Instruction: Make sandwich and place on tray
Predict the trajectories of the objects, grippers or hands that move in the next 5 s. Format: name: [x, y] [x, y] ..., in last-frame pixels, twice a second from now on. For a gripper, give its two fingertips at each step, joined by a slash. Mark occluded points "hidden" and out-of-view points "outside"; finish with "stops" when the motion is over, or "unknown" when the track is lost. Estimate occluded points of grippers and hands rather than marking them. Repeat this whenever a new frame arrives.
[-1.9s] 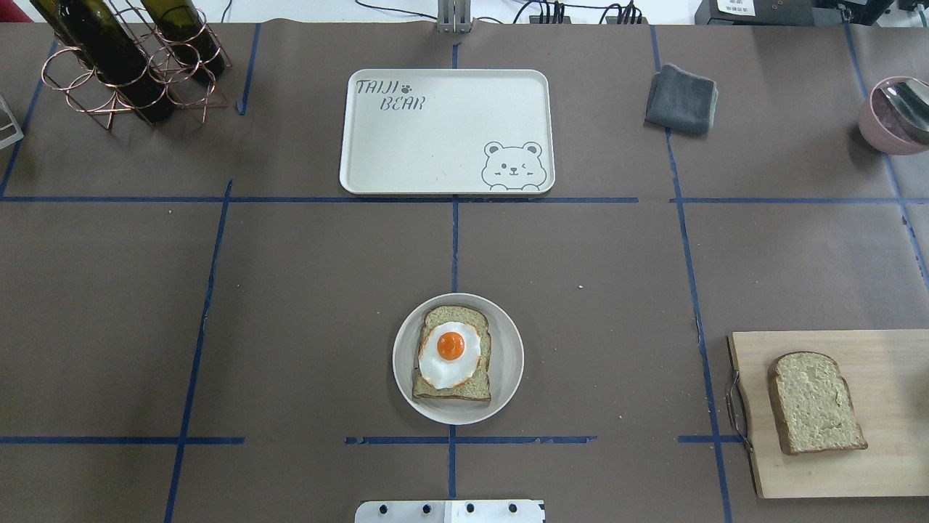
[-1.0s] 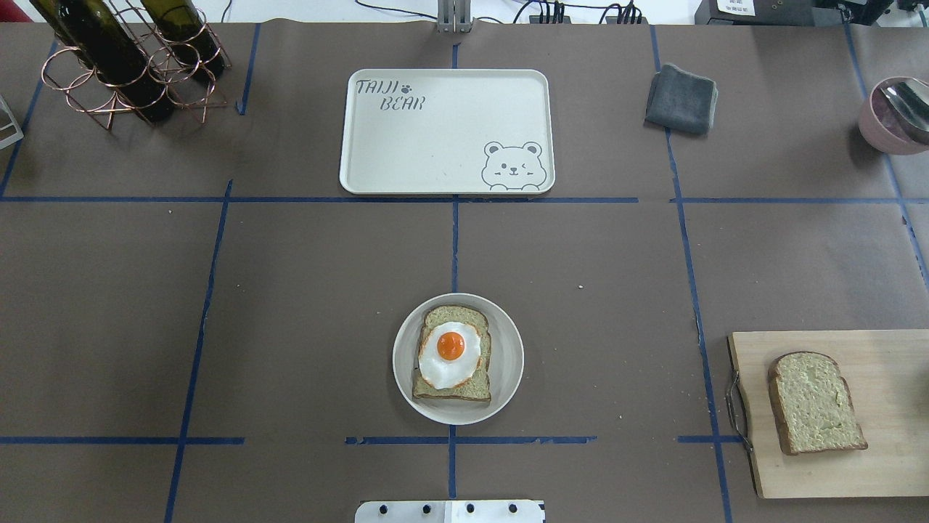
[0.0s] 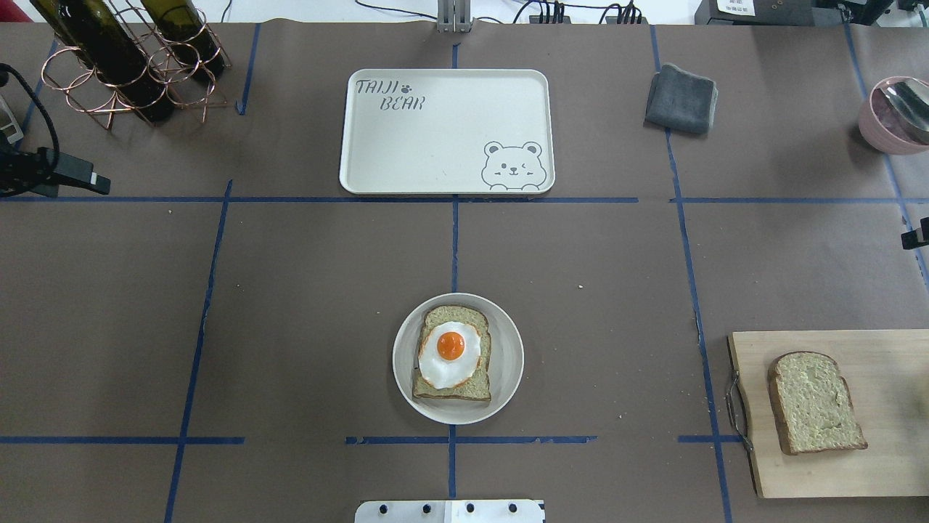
robot's left gripper: [56, 191]/[105, 189] [126, 217]/[173, 210] [180, 234]/[227, 224] [212, 260]/[260, 251] [234, 273]/[282, 263] stops
robot's right gripper: [906, 240]/outside [860, 270]/[915, 275] [811, 319]/[866, 326] [827, 359]/[881, 363] [830, 379]/[883, 381] [822, 392]/[865, 392] [825, 396]/[852, 396] [830, 398]/[854, 397] [833, 400]/[857, 400] [842, 402]/[861, 402] [848, 402]/[852, 402]

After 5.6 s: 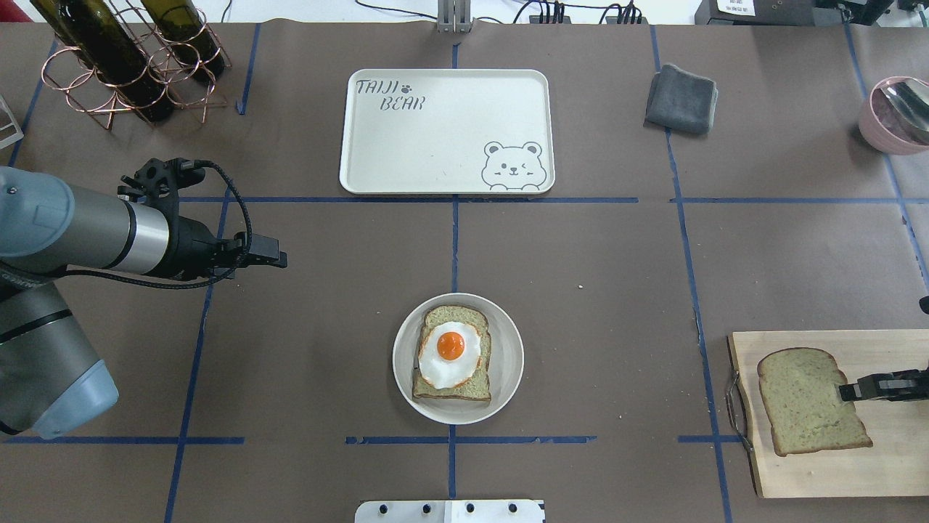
plain bread slice: [810, 402] [787, 359] [666, 286] [534, 295] [460, 316] [459, 328] [459, 341] [459, 344] [459, 344] [460, 343] [467, 335]
robot's left gripper: [237, 272]/[285, 262] [245, 269]/[293, 259] [277, 280]/[325, 267] [290, 289]/[338, 275] [296, 291]/[344, 277] [303, 291]/[350, 278] [321, 306]/[369, 294] [361, 339]/[397, 332] [385, 358]/[413, 352] [396, 362]/[406, 360] [407, 360]/[409, 359]
robot's right gripper: [841, 393]/[844, 393] [825, 350]/[827, 350] [706, 273]/[708, 274] [535, 271]/[538, 272] [484, 322]/[487, 323] [484, 335]/[487, 336] [471, 317]/[504, 323] [498, 261]/[551, 277] [536, 238]/[593, 255] [551, 233]/[609, 249] [576, 232]/[635, 243]

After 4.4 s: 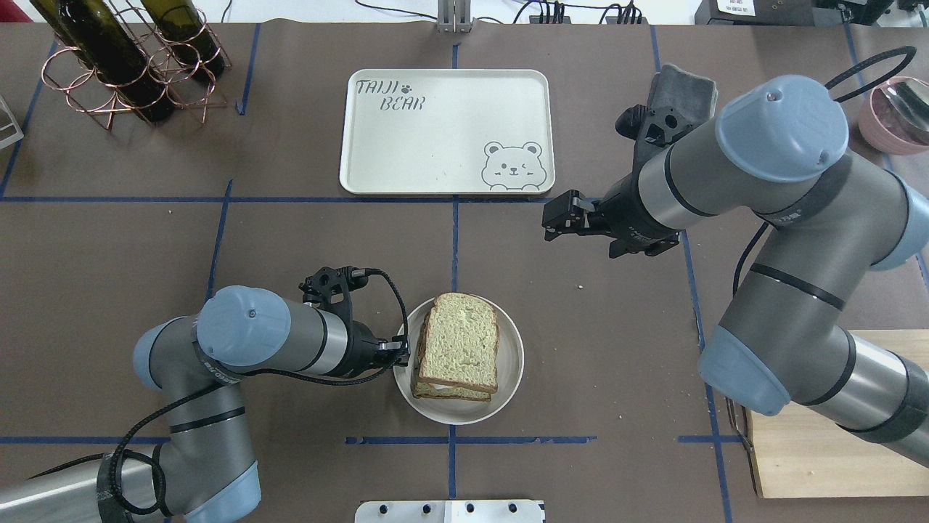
plain bread slice: [459, 344] [464, 338] [477, 321] [491, 255] [499, 194] [481, 163] [463, 131] [447, 105] stops
round white plate: [457, 359] [464, 354] [476, 339] [489, 274] [498, 214] [479, 181] [461, 148] [446, 121] stops
bread slice with fried egg: [453, 354] [459, 350] [471, 336] [484, 272] [492, 213] [475, 182] [458, 151] [444, 125] stops
robot's left gripper: [396, 362]/[407, 360] [404, 360]/[407, 360] [416, 349]/[418, 348] [424, 289]/[426, 288] [441, 220]/[443, 219] [411, 166]/[413, 164] [407, 153]/[408, 151] [405, 158]/[412, 151] [376, 162]/[405, 137] [310, 170]/[353, 144] [169, 152]/[226, 146]
robot's right gripper: [548, 235]/[606, 251] [565, 230]/[624, 244] [639, 243]/[696, 245] [729, 267]/[786, 261] [796, 276]/[853, 266] [808, 276]/[864, 267] [811, 273]/[867, 264] [810, 272]/[866, 263] [809, 270]/[865, 261] [831, 269]/[889, 262] [905, 264]/outside

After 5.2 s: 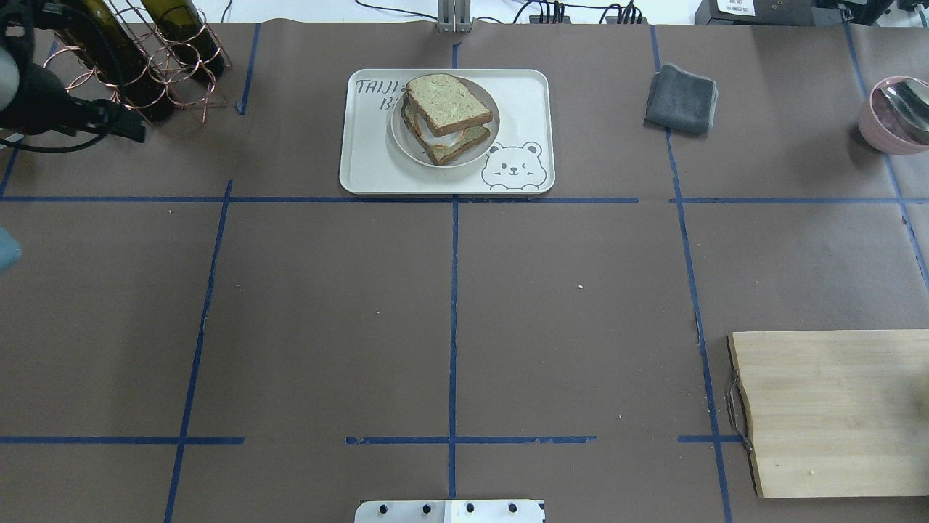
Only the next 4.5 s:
robot's left gripper: [84, 132]/[147, 137] outside outside outside outside outside stops

